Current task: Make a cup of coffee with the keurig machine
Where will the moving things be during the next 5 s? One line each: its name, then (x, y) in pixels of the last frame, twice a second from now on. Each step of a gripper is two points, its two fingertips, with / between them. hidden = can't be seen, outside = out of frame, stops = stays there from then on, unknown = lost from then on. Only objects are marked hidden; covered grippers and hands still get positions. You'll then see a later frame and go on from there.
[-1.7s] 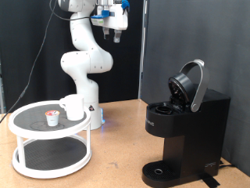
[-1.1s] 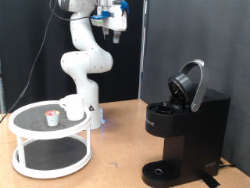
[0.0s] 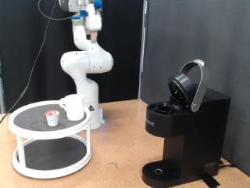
gripper: (90, 40)/(93, 42) (83, 40)/(87, 43) (67, 41)/(69, 43) (57, 41)/(59, 44) (53, 46)/(56, 49) (50, 68)/(53, 72) (49, 76)/(52, 82) (52, 84)/(55, 90) (51, 94)/(54, 100) (50, 103)/(53, 110) (52, 109)/(54, 116)

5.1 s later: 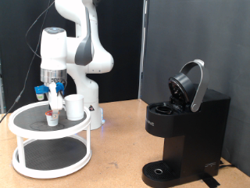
white coffee pod with red top: (52, 118) (52, 118) (52, 117) (50, 106) (62, 97) (73, 89) (89, 78) (110, 69) (124, 67) (132, 65) (139, 62)
gripper: (52, 110)/(54, 117) (52, 112)/(54, 119) (52, 114)/(53, 118) (50, 102)/(51, 106) (52, 95)/(54, 98) (74, 83)/(76, 84) (85, 78)/(87, 79) (106, 66)/(111, 66) (120, 67)/(124, 69) (131, 60)/(136, 61) (143, 54)/(149, 54)

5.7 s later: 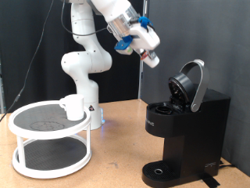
white coffee pod with red top: (150, 59) (155, 78) (158, 91) (159, 101) (162, 105) (164, 109) stops
gripper: (146, 57)/(152, 58) (152, 74)/(158, 76) (154, 87)/(160, 90) (156, 98)/(162, 101) (156, 102)/(162, 106) (154, 101)/(165, 108) (151, 90)/(164, 95) (158, 81)/(169, 85) (156, 65)/(167, 67) (155, 61)/(165, 62) (172, 50)/(184, 49)

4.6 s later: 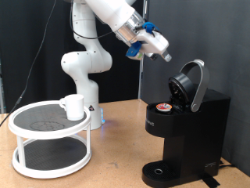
black Keurig lid with silver handle: (188, 85) (188, 85) (188, 85) (188, 85) (188, 85) (188, 85) (188, 85) (188, 85) (184, 87) (178, 89) (175, 94)
gripper: (156, 59)/(167, 60) (176, 49)/(189, 49) (193, 49)/(209, 50) (195, 49)/(211, 50) (201, 48)/(218, 50) (202, 52)/(218, 54) (204, 55)/(211, 56) (201, 62)/(202, 62) (196, 61)/(196, 61) (180, 64)/(180, 64) (166, 73)/(166, 73)

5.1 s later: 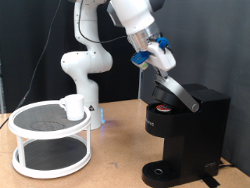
black Keurig lid with silver handle: (175, 95) (173, 100) (172, 102) stops
gripper: (164, 75)/(164, 75) (152, 90)/(152, 90) (146, 105)/(146, 105) (146, 106)/(146, 106) (139, 107)/(139, 107) (141, 88)/(141, 88) (152, 82)/(152, 82) (163, 74)/(163, 74) (162, 69)/(162, 69) (157, 65)/(157, 65) (146, 66)/(146, 66)

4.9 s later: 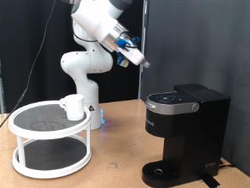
gripper: (148, 66)/(148, 66) (135, 62)/(135, 62) (127, 65)/(127, 65) (112, 61)/(112, 61) (106, 58)/(106, 58) (86, 55)/(86, 55) (69, 54)/(69, 54) (65, 54)/(65, 54) (62, 61)/(62, 61) (58, 73)/(58, 73) (61, 81)/(58, 83)

